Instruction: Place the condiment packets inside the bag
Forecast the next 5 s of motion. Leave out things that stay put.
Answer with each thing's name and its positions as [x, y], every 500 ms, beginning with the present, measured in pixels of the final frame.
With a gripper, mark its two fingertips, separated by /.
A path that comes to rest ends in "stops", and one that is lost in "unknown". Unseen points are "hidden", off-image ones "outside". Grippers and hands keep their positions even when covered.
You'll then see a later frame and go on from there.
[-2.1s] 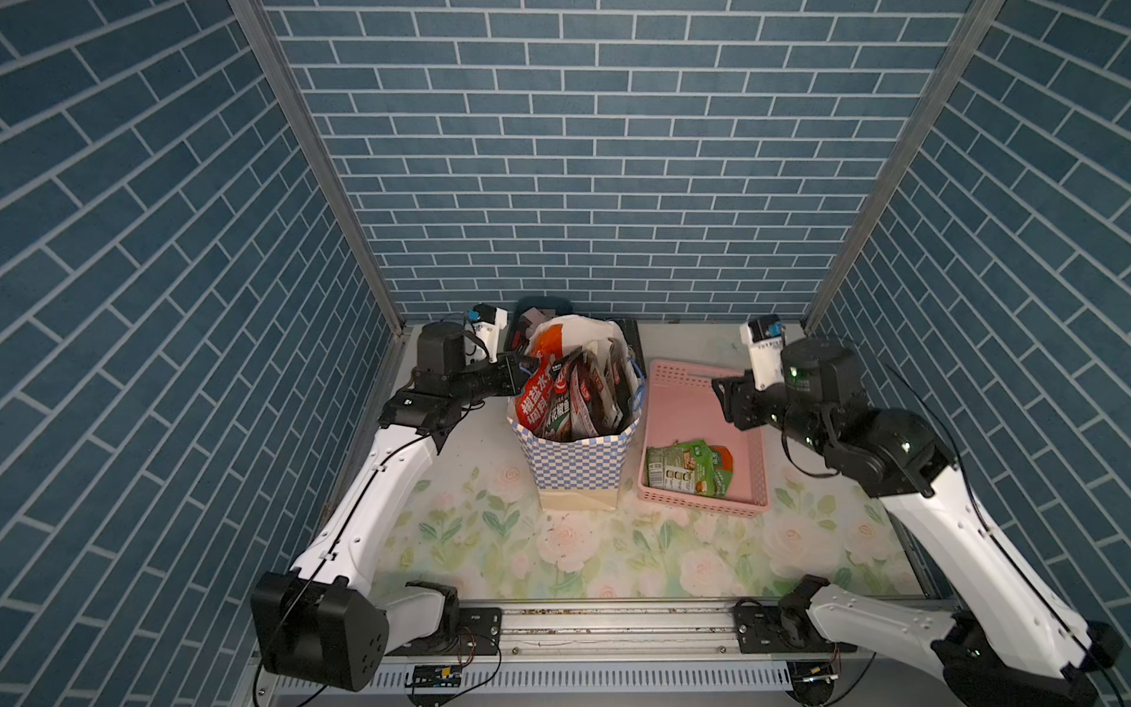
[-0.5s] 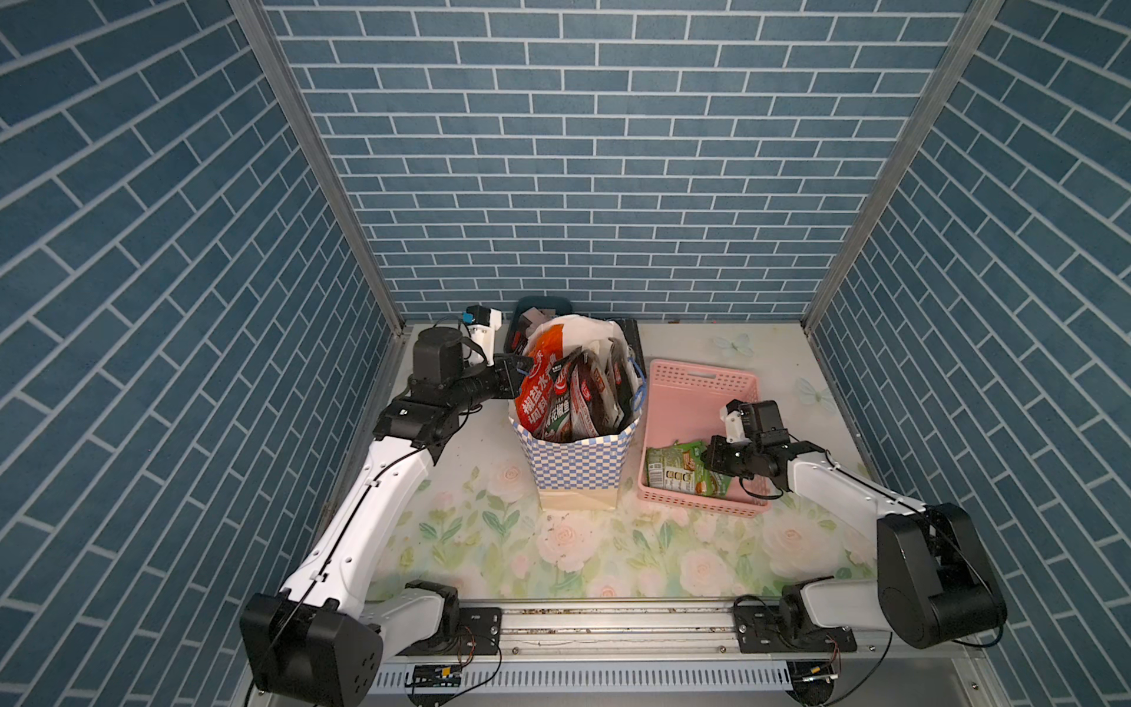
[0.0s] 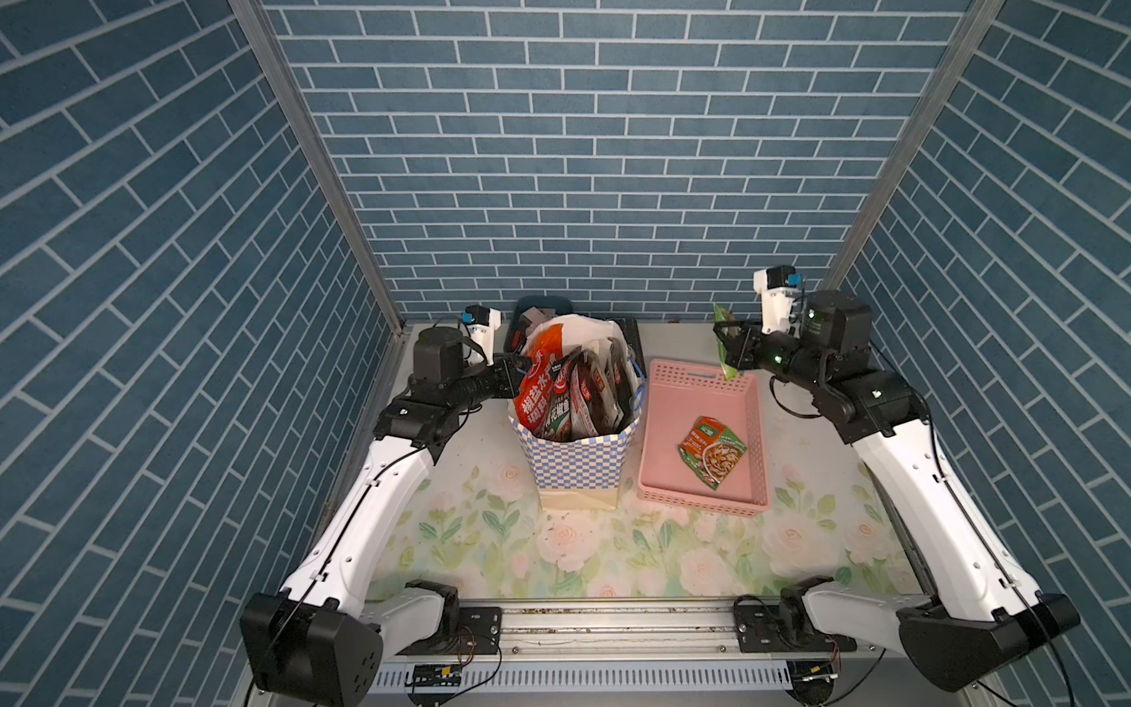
light green condiment packet: [726, 341] [599, 341] [583, 367] [567, 393] [560, 403] stops
orange and green condiment packet: [710, 451] [710, 451] [710, 451] [710, 451] [710, 451] [710, 452] [709, 454] [689, 445] [643, 422] [598, 399] [570, 386]
robot's right gripper: [714, 327]/[715, 327] [610, 323]/[611, 323] [588, 383]/[589, 383] [593, 360]/[611, 355] [709, 437]/[737, 441] [671, 466]/[699, 461] [676, 456]/[692, 452] [689, 448]/[689, 448] [714, 381]/[715, 381] [603, 347]/[604, 346] [573, 383]/[573, 382]

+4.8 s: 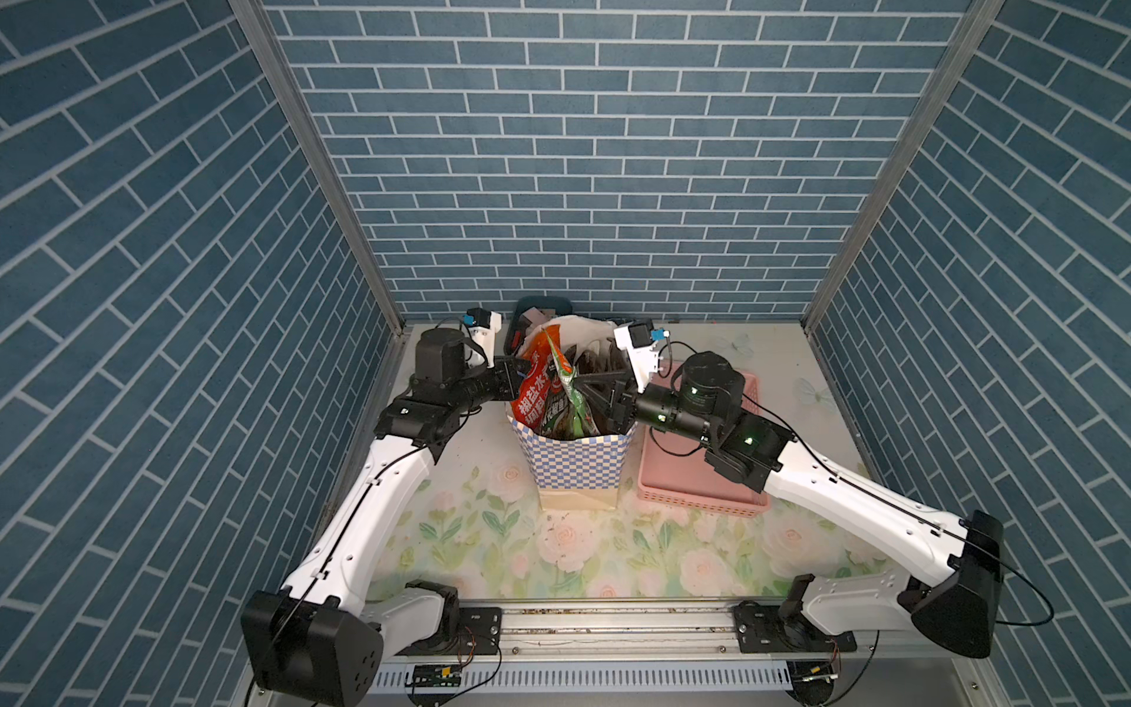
robot's left gripper: [529, 364]/[530, 364] [529, 364]/[530, 364] [508, 350]/[539, 347] [452, 339]/[500, 331] [460, 395]/[507, 388] [465, 417]/[511, 413] [444, 352]/[498, 363] [346, 411]/[394, 381] [423, 431]/[468, 420] [425, 418]/[470, 410] [432, 415]/[477, 410]
robot's right gripper: [575, 382]/[575, 381] [574, 390]/[585, 386] [612, 346]/[641, 335] [739, 309]/[789, 309] [724, 327]/[770, 324] [689, 355]/[724, 328] [690, 339]/[732, 312] [827, 382]/[878, 394] [761, 431]/[807, 435] [750, 418]/[794, 419] [744, 416]/[788, 417]

